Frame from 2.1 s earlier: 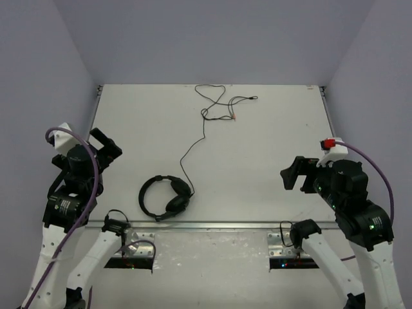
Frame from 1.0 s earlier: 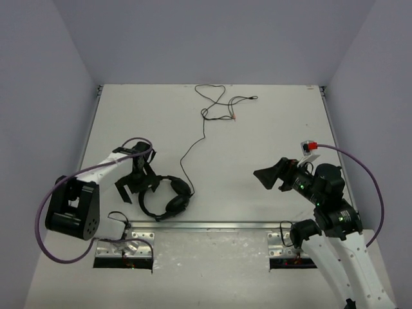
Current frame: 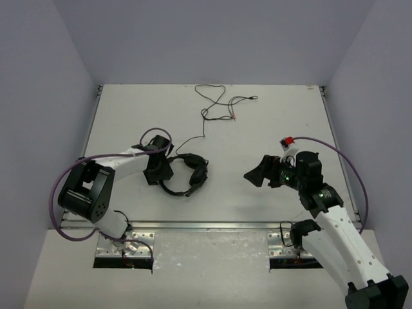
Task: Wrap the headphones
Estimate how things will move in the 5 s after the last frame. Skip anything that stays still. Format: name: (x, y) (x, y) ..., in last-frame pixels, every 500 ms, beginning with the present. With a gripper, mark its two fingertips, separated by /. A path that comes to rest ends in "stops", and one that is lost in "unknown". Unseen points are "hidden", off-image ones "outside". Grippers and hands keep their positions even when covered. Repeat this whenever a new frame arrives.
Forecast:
black headphones: (187, 173) (191, 174) (169, 128) (175, 125) (171, 117) (160, 82) (154, 58) (163, 74) (177, 107) (196, 122) (201, 135)
thin black headphone cable: (214, 113) (214, 112) (221, 105) (223, 123) (226, 119) (210, 129) (198, 134) (200, 138) (207, 146) (223, 153) (226, 155)
robot's left gripper: (158, 183)/(168, 179) (167, 184)/(167, 184) (141, 140)/(142, 140) (143, 131)/(143, 131) (139, 123)/(139, 123) (146, 105)/(146, 105) (138, 90)/(138, 90) (147, 99)/(147, 99) (152, 128)/(152, 128) (168, 129)/(168, 129) (176, 131)/(176, 131)
robot's right gripper: (245, 175)/(261, 174) (243, 171)/(259, 170) (230, 165)/(241, 152) (194, 153)/(205, 134) (201, 135)/(205, 129) (185, 147)/(186, 146) (177, 151)/(177, 151) (178, 161)/(178, 161) (200, 150)/(200, 150) (225, 124)/(225, 124) (236, 117)/(237, 117)

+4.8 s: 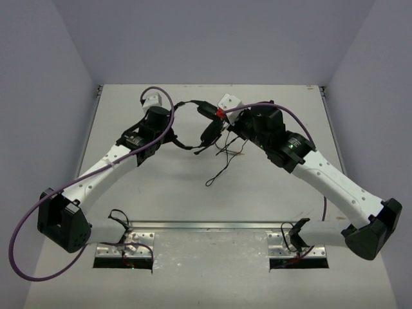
black headphones: (199, 124) (204, 147) (208, 164) (212, 163) (208, 158) (208, 140) (193, 90) (181, 46) (160, 60) (168, 76) (180, 113)
thin black headphone cable: (225, 153) (227, 158) (226, 160) (223, 160) (222, 155) (217, 144) (208, 127) (199, 116) (191, 130) (194, 163) (200, 177)
robot's left gripper: (171, 131)/(171, 131) (176, 143)/(176, 143) (184, 156)/(185, 156) (189, 153)/(190, 153) (182, 146)/(182, 146) (183, 127)/(184, 127) (161, 89)/(162, 89) (146, 61)/(147, 60) (124, 76)/(125, 76) (131, 98)/(131, 98) (154, 123)/(155, 123)
robot's right gripper: (233, 118)/(234, 118) (239, 110)/(239, 109) (222, 124)/(222, 124) (218, 122)/(218, 122) (216, 121)/(216, 120) (199, 126)/(205, 114) (191, 139)/(194, 132) (195, 156)/(195, 156) (196, 188)/(196, 188) (184, 179)/(184, 179) (186, 147)/(186, 146)

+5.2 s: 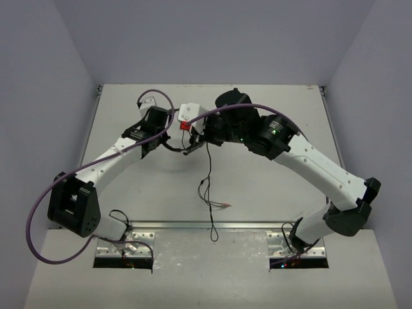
black headphones: (185, 129) (200, 158) (183, 127) (149, 72) (153, 91) (171, 121) (192, 158) (203, 174) (191, 155) (182, 124) (180, 125)
thin black headphone cable: (203, 178) (224, 162) (205, 148) (181, 145) (180, 158) (183, 177) (204, 172) (214, 151) (203, 149) (197, 147) (189, 149)
robot's left gripper: (160, 135)/(160, 135) (170, 156)/(171, 156) (158, 133)/(159, 133) (120, 92)/(120, 92) (116, 106)/(117, 105) (139, 134)/(140, 134) (162, 157)/(162, 157) (177, 163)/(178, 163) (159, 143)/(159, 143) (140, 109)/(141, 108) (144, 113)/(145, 113)
robot's right gripper: (199, 132)/(199, 132) (219, 108)/(219, 107) (214, 116)/(214, 116) (201, 188)/(201, 188) (184, 196)/(184, 196) (174, 146)/(174, 145) (215, 96)/(215, 96) (235, 96)/(236, 96) (215, 116)/(215, 116) (177, 145)/(178, 142) (182, 148)/(187, 137)

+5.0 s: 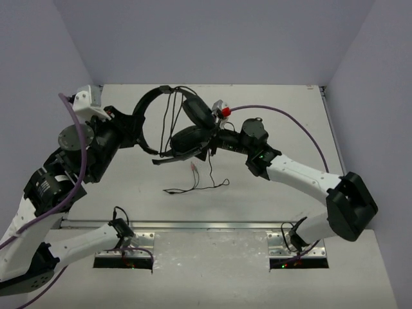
black headphones: (180, 126) (177, 113) (178, 105) (178, 97) (171, 76) (181, 60) (175, 66) (187, 84) (199, 109) (215, 157) (213, 154)
thin black headphone cable: (189, 149) (178, 137) (174, 134) (174, 130) (169, 123) (172, 125) (180, 128) (194, 130) (207, 137) (218, 150) (216, 146)
robot's left gripper: (144, 115)/(145, 115) (139, 109)/(140, 109) (140, 103)/(141, 102) (141, 99)/(142, 98) (136, 83)/(137, 83) (136, 75)/(137, 74) (136, 79)/(136, 78) (150, 101)/(151, 100) (167, 102)/(168, 102) (186, 153)/(187, 153) (185, 141)/(186, 142)
robot's right gripper: (183, 147)/(188, 135) (191, 150)/(197, 133) (188, 140)/(198, 127) (183, 139)/(187, 133) (177, 152)/(177, 152) (175, 175)/(175, 175) (185, 165)/(185, 165) (200, 141)/(200, 141) (207, 116)/(207, 116) (223, 114)/(223, 114) (230, 119)/(230, 119)

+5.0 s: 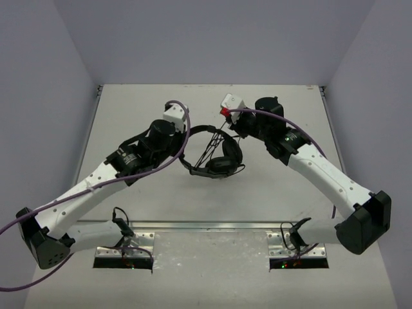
black headphones: (214, 153) (203, 163) (203, 155) (197, 131) (195, 124) (194, 120) (191, 107) (181, 84) (174, 94) (182, 117) (217, 157)
thin black headphone cable: (216, 146) (208, 152) (206, 149) (201, 134) (196, 124) (196, 125) (190, 119) (183, 120) (178, 137) (190, 136) (218, 152)
robot's left gripper: (185, 141)/(186, 142) (177, 141)/(178, 142) (175, 129)/(176, 129) (160, 114)/(161, 114) (157, 111)/(158, 111) (154, 110)/(155, 110) (149, 100)/(151, 99) (137, 72)/(138, 71) (138, 103)/(139, 102) (151, 120)/(152, 119) (195, 138)/(196, 139)
robot's right gripper: (230, 119)/(230, 119) (219, 129)/(219, 129) (210, 131)/(215, 124) (206, 139)/(212, 130) (211, 142)/(222, 129) (196, 138)/(204, 124) (192, 145)/(192, 145) (188, 185)/(188, 185) (179, 184)/(179, 184) (185, 147)/(185, 147) (217, 111)/(217, 111)

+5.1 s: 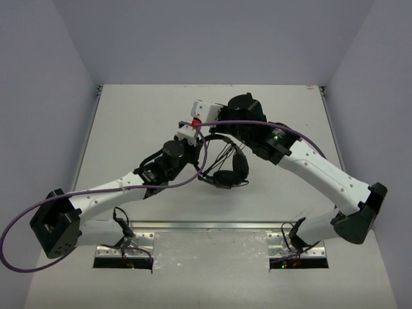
black headphones: (224, 164) (221, 150) (218, 142) (214, 135) (212, 120) (203, 110) (205, 97) (193, 82) (187, 78) (191, 86) (194, 129)
thin black headphone cable: (223, 155) (222, 144) (216, 137) (210, 130) (207, 118) (197, 111) (198, 95) (188, 84) (182, 89) (183, 103) (190, 133)
robot's left gripper: (199, 142)/(200, 142) (191, 137)/(192, 137) (181, 121)/(182, 121) (182, 108)/(183, 109) (174, 100)/(175, 100) (161, 97)/(163, 97) (162, 89)/(163, 89) (146, 79)/(147, 78) (141, 73)/(143, 73) (154, 88)/(155, 87) (162, 131)/(163, 130)
robot's right gripper: (222, 111)/(222, 111) (236, 108)/(236, 108) (230, 112)/(233, 109) (208, 124)/(210, 119) (198, 137)/(202, 126) (199, 134)/(202, 126) (188, 145)/(190, 140) (191, 153)/(192, 152) (187, 175)/(187, 175) (185, 181)/(185, 181) (200, 158)/(200, 158)

